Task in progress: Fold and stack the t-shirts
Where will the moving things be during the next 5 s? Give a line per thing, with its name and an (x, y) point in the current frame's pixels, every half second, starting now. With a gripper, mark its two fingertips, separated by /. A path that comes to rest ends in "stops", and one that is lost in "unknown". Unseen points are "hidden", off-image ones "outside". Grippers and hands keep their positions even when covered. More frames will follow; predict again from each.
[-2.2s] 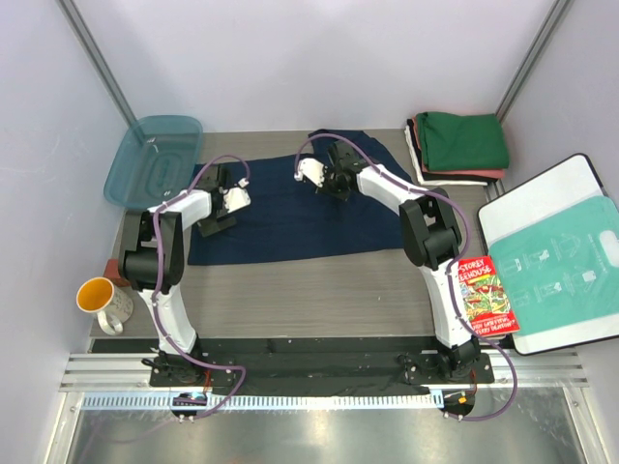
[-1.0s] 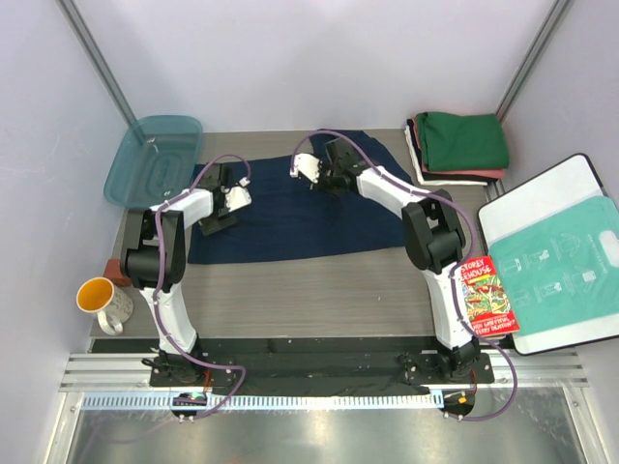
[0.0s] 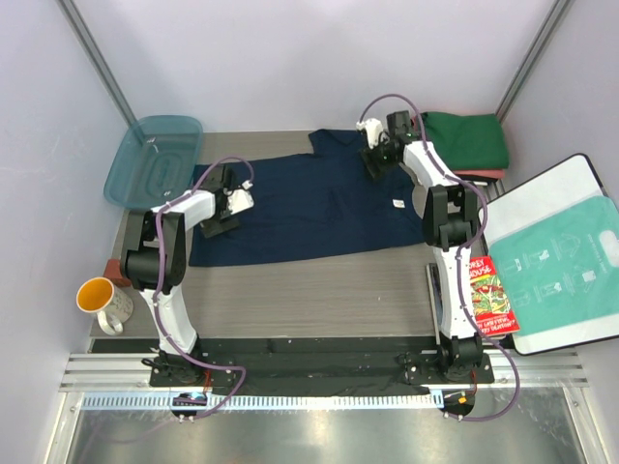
left gripper: (205, 237)/(239, 225) (207, 241)/(241, 230) (210, 242)/(243, 231) (211, 243)/(245, 231) (211, 240)/(245, 228) (209, 239)/(244, 226) (205, 248)/(242, 241) (199, 243)/(234, 236) (195, 239)/(228, 232) stops
right gripper: (367, 162)/(376, 180) (365, 168)/(374, 184) (369, 168)/(377, 179) (376, 166)/(383, 173) (383, 164)/(391, 170) (387, 177)/(399, 184) (390, 212)/(402, 217) (392, 217)/(401, 221) (393, 221)/(399, 224) stops

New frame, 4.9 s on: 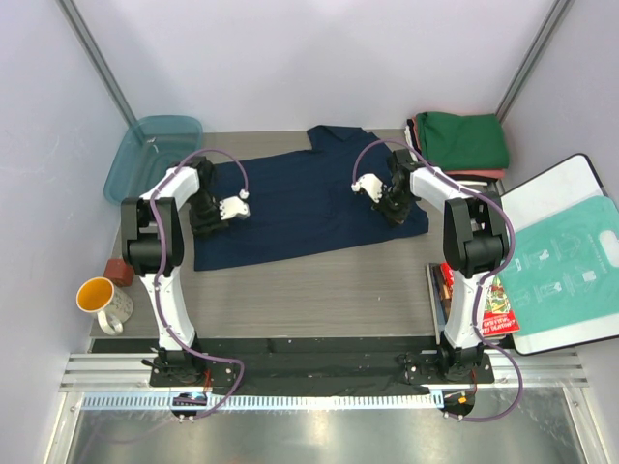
navy t-shirt: (312, 199) (312, 199) (312, 199) (312, 199) (312, 199) (310, 199) (309, 199) (309, 199) (310, 199) (311, 200) (312, 216)
left gripper: (195, 235)/(224, 230) (195, 235)/(225, 229) (197, 229)/(217, 226) (199, 230)/(211, 228) (200, 231)/(208, 230) (193, 235)/(201, 233) (187, 242)/(213, 235) (188, 234)/(223, 225) (212, 252)/(219, 250) (210, 261)/(218, 259) (211, 279)/(218, 278)
right gripper: (392, 222)/(398, 225) (390, 222)/(396, 225) (390, 222)/(395, 225) (389, 221)/(395, 224) (389, 221)/(395, 224) (387, 221)/(393, 224) (386, 221)/(392, 224) (386, 221)/(392, 224) (388, 220)/(394, 223) (390, 220)/(396, 223) (398, 237)/(403, 239)

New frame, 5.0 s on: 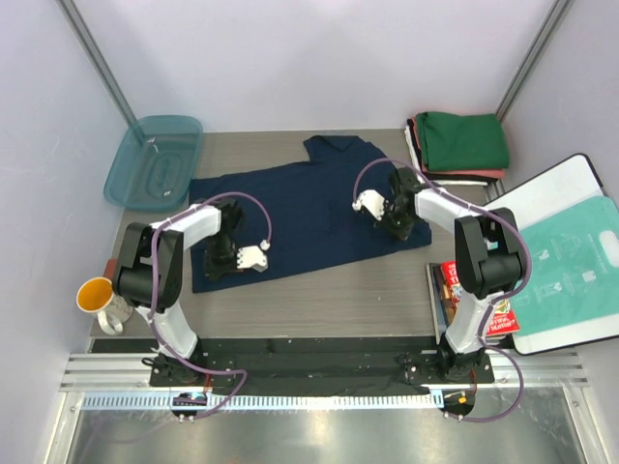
navy t-shirt: (312, 216) (311, 236) stops
left gripper: (211, 278)/(219, 277) (203, 298)/(211, 298) (199, 302)/(207, 302) (195, 252)/(237, 248) (192, 192)/(226, 181) (193, 196)/(226, 194) (197, 201)/(225, 200) (200, 200)/(222, 199) (202, 199)/(218, 198) (204, 197)/(215, 197) (213, 196)/(220, 196)
right gripper: (398, 236)/(403, 239) (400, 265)/(406, 268) (399, 280)/(405, 283) (373, 217)/(402, 225) (363, 157)/(385, 178) (356, 148)/(377, 171) (356, 150)/(376, 173) (355, 153)/(374, 174) (353, 156)/(372, 176) (352, 158)/(370, 177) (348, 165)/(364, 182)

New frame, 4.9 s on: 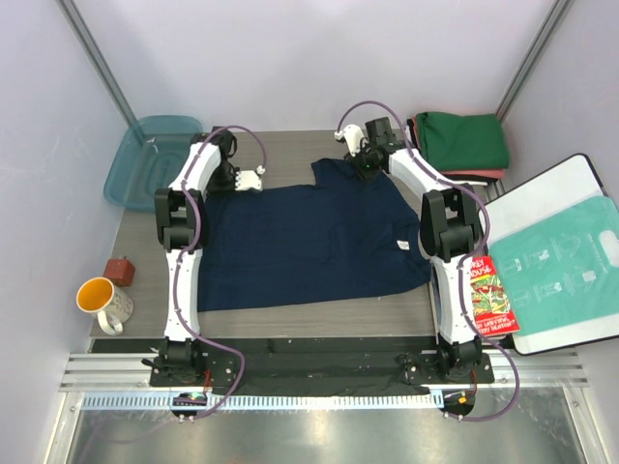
navy t-shirt: (309, 239) (309, 239) (309, 239) (309, 239) (309, 239) (309, 239) (309, 238) (309, 234) (309, 234) (307, 246) (307, 255)
left gripper: (213, 196)/(220, 196) (213, 196)/(220, 196) (213, 196)/(220, 196) (213, 195)/(220, 195) (213, 195)/(220, 195) (213, 195)/(220, 195) (213, 193)/(219, 193) (210, 183)/(217, 182) (197, 189)/(203, 188) (190, 204)/(196, 204) (184, 224)/(191, 224)
right gripper: (349, 162)/(366, 181) (345, 170)/(360, 186) (341, 170)/(355, 184) (338, 169)/(351, 182) (340, 171)/(351, 179) (345, 172)/(352, 178) (348, 169)/(356, 174) (352, 144)/(366, 155) (384, 153)/(399, 163) (399, 185)/(410, 193) (411, 206)/(421, 211)

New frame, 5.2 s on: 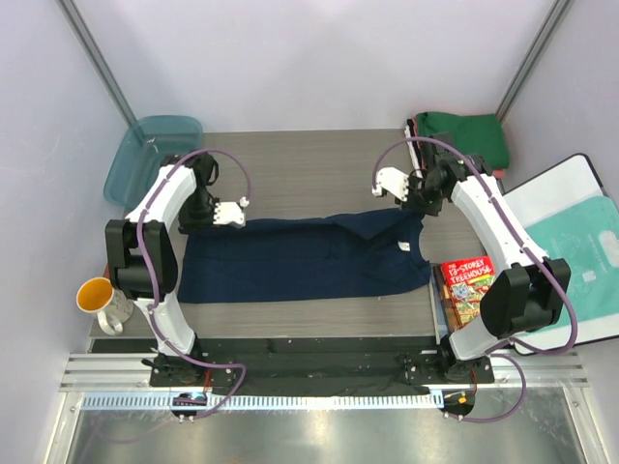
left gripper: (183, 231)/(190, 231) (181, 239)/(188, 239) (183, 246)/(190, 246) (186, 251)/(202, 250) (190, 230)/(225, 227) (208, 241)/(243, 231) (213, 250)/(246, 237) (214, 254)/(247, 241) stops
right gripper: (415, 211)/(424, 215) (420, 221)/(428, 225) (417, 237)/(427, 240) (403, 255)/(427, 256) (389, 251)/(424, 252) (353, 262)/(384, 264) (347, 268)/(376, 272) (345, 273)/(372, 280) (346, 275)/(372, 280) (349, 271)/(361, 274) (353, 277)/(361, 280)

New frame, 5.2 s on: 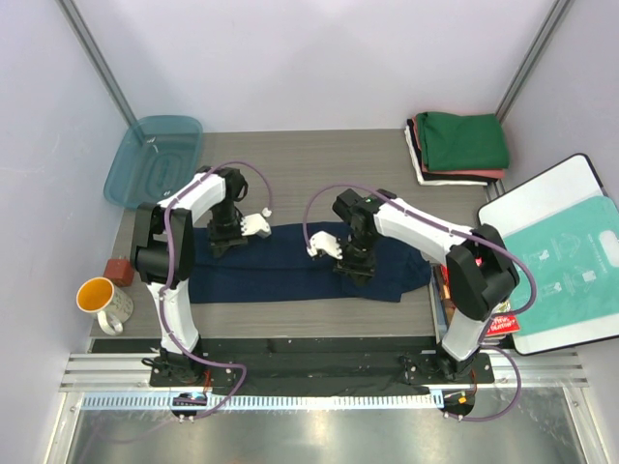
right gripper: (355, 281)/(364, 284) (351, 278)/(366, 282) (347, 274)/(368, 279) (343, 272)/(370, 278) (338, 276)/(367, 281) (333, 280)/(365, 285) (331, 282)/(364, 285) (331, 283)/(364, 283) (331, 286)/(364, 282) (333, 301)/(365, 293) (330, 306)/(362, 298)

